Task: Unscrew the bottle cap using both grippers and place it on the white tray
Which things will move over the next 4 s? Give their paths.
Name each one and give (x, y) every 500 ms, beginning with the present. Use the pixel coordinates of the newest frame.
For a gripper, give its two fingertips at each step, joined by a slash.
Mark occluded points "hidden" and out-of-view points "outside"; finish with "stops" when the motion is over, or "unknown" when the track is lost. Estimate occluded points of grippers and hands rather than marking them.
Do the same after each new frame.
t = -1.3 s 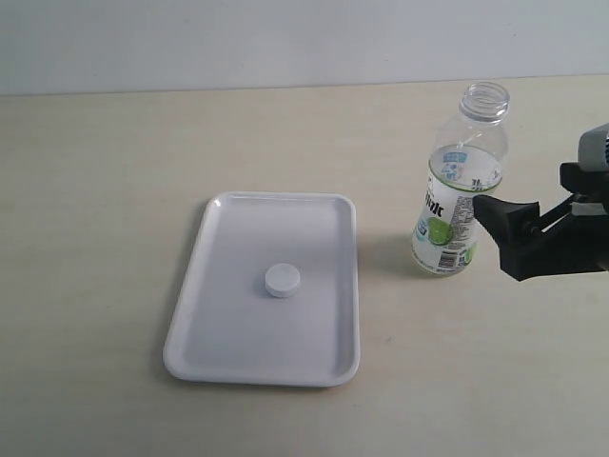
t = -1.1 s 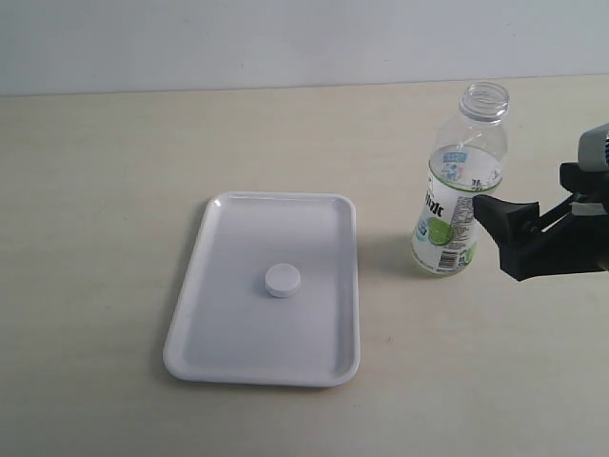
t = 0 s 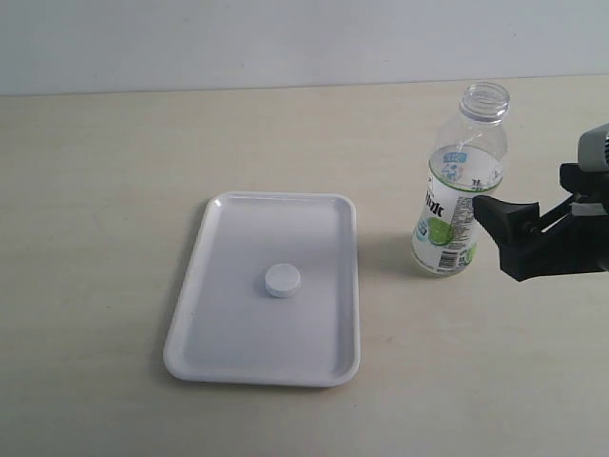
robot's right gripper: (481, 206)/(565, 177) outside outside outside outside outside outside stops

